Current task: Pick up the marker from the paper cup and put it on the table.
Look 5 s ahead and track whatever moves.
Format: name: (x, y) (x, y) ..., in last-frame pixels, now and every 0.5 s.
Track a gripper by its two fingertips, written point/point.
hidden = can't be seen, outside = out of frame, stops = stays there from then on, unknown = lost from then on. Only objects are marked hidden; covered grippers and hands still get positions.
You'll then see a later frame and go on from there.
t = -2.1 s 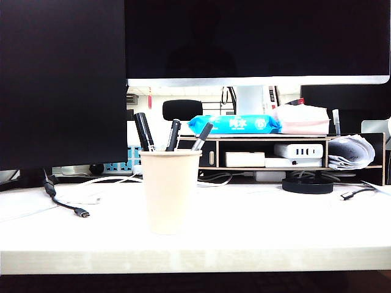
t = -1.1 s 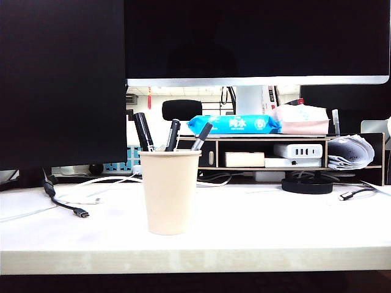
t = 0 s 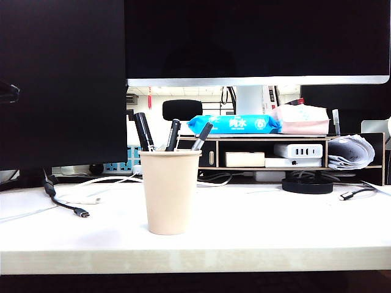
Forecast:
robot's left gripper: (16, 88)/(16, 88) (10, 122)/(10, 122) stops
robot's right gripper: outside outside outside outside (251, 11)/(252, 12) (142, 81)/(143, 82) (132, 92)/(144, 93) (125, 97)/(140, 99) (128, 110)/(145, 111) (128, 123)/(145, 124) (129, 120)/(142, 121)

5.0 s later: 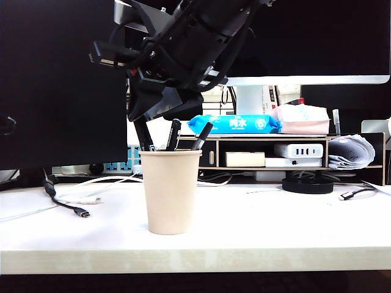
thick black marker: (153, 164) (153, 165) (153, 162) (153, 147) (155, 119) (186, 83) (263, 74) (262, 116) (273, 145) (280, 164) (280, 185)
robot's right gripper: (129, 120)/(142, 121) (136, 121)/(144, 121) (136, 121)/(144, 121) (136, 101)/(144, 102) (141, 76)/(149, 77) (148, 21)/(157, 24) (247, 30)/(254, 30) (254, 97)/(259, 98) (243, 118)/(248, 119) (251, 137)/(256, 139) (250, 162)/(255, 163)

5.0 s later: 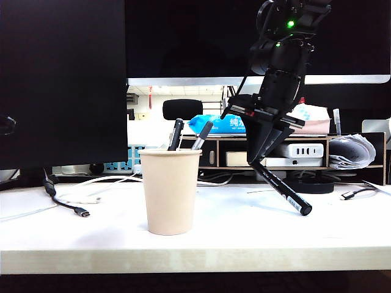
thick black marker: (280, 187) (283, 189) (283, 192) (284, 197) (286, 200) stops
robot's left gripper: (10, 122)/(10, 122) (10, 122)/(10, 122) (10, 122)/(10, 122) (10, 122)/(10, 122) (10, 122)/(10, 122) (10, 122)/(10, 122) (10, 122)/(10, 122) (10, 122)/(10, 122) outside outside outside
robot's right gripper: (250, 163)/(255, 164) (250, 168)/(255, 168) (249, 167)/(257, 169) (249, 167)/(257, 169) (256, 125)/(256, 125) (275, 30)/(275, 31) (323, 13)/(324, 14) (324, 38)/(324, 38) outside outside (368, 22)/(369, 22)

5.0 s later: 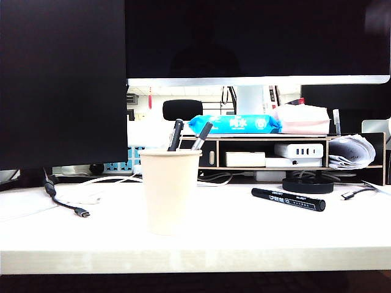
robot's right gripper: (368, 12)/(369, 13) (368, 74)/(369, 74) (369, 87)/(370, 87) (369, 87)/(370, 87) (375, 71)/(376, 72) (389, 29)/(390, 30) outside outside outside stops

